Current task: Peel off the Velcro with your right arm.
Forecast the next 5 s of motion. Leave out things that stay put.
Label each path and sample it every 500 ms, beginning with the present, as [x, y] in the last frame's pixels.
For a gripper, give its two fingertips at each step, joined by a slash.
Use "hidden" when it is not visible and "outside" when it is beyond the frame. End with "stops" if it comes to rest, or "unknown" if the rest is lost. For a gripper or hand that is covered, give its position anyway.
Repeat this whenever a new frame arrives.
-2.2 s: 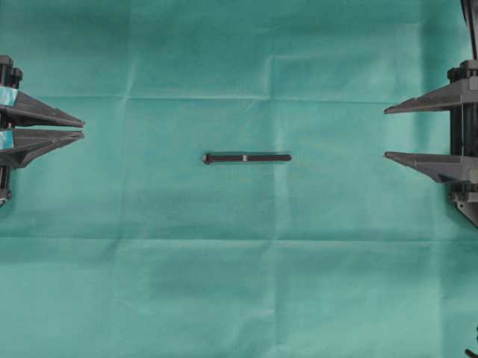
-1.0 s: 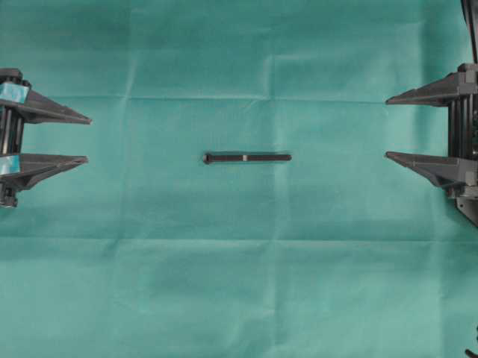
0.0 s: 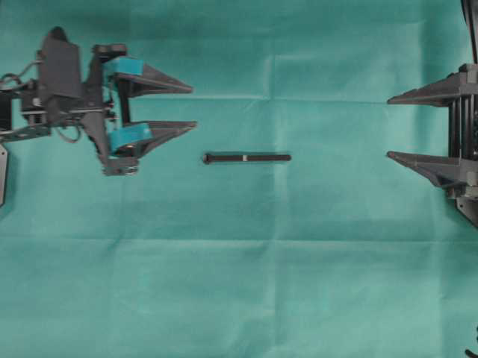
black Velcro strap: [247, 158] [247, 158] [247, 158] [247, 158] [247, 158] [247, 158] [247, 158] [246, 156] [244, 146] [231, 131] [220, 122]
robot's left gripper: [196, 90]/[200, 130] [224, 94]/[228, 132] [229, 109]/[233, 145] [238, 123]/[240, 157] [249, 138]/[251, 170] [255, 145]/[257, 176] [254, 150]/[256, 177] [251, 162]/[252, 167] [252, 148]/[252, 153] [236, 132]/[236, 138] [224, 123]/[224, 129]
robot's right gripper: [398, 161]/[396, 101] [398, 162]/[395, 102] [398, 162]/[395, 102] [398, 162]/[395, 102] [398, 162]/[395, 102] [398, 163]/[395, 104] [398, 164]/[395, 105] [399, 163]/[396, 104] [403, 164]/[400, 101] [407, 161]/[405, 92] [390, 163]/[392, 94]

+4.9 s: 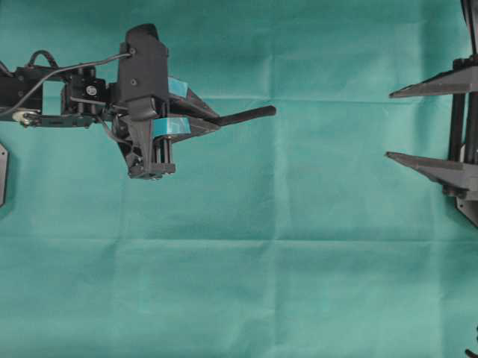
black Velcro strap: [220, 122] [219, 118] [199, 113] [187, 115] [186, 117] stops
robot's left gripper: [224, 123]/[225, 130] [223, 118]/[224, 123] [193, 110]/[194, 115] [186, 116]/[186, 121] stops
robot's right gripper: [398, 162]/[398, 93] [347, 164]/[351, 99] [318, 140]/[325, 86] [281, 125]/[286, 71] [251, 122]/[255, 67] [240, 119]/[244, 70] [237, 119]/[240, 72] [229, 114]/[230, 84] [227, 117]/[227, 88] [226, 115]/[227, 88] [227, 102]/[227, 100]

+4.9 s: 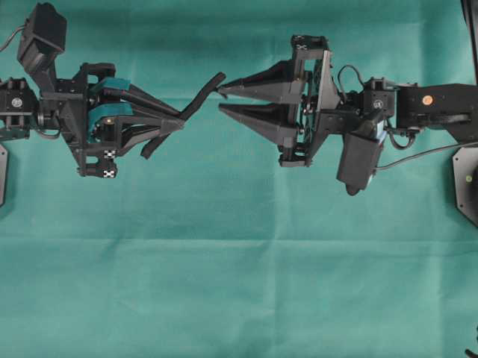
black Velcro strap: [183, 116] [181, 117] [182, 117] [183, 116] [184, 117] [184, 117] [183, 118] [180, 119] [177, 119] [173, 116] [169, 112]
robot's left gripper: [183, 115]/[184, 119] [182, 116]/[182, 120] [181, 116]/[182, 120] [182, 115]/[182, 119] [181, 114]/[182, 118] [182, 113]/[182, 118] [182, 110]/[182, 114] [182, 108]/[182, 112] [181, 104]/[181, 108] [173, 98]/[173, 102] [166, 90]/[166, 94]
robot's right gripper: [227, 103]/[227, 98] [228, 98]/[228, 98] [229, 99]/[229, 99] [231, 106]/[231, 106] [225, 118]/[225, 118] [217, 129]/[217, 129] [205, 144]/[205, 144] [193, 147]/[193, 147] [182, 151]/[182, 151] stops

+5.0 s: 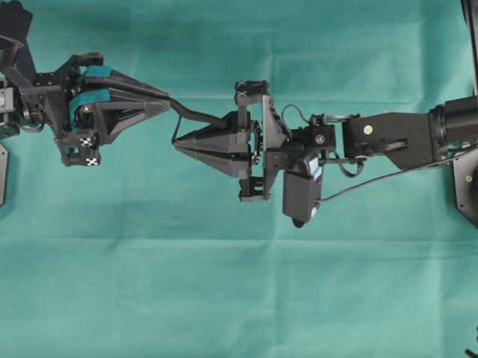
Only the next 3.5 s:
black Velcro strap: [169, 112] [168, 104] [164, 101] [161, 97] [157, 93] [156, 92] [162, 84] [160, 89]
robot's left gripper: [166, 90]/[166, 94] [163, 80]/[163, 85] [163, 79]/[163, 83] [162, 77]/[162, 82] [161, 72]/[161, 76] [161, 72]/[161, 76] [161, 72]/[160, 76] [154, 80]/[154, 84]
robot's right gripper: [183, 150]/[183, 150] [184, 134]/[184, 134] [172, 134]/[172, 134] [156, 134]/[156, 134] [150, 151]/[150, 151] [152, 155]/[152, 155] [162, 164]/[160, 146] [196, 165]/[193, 136]

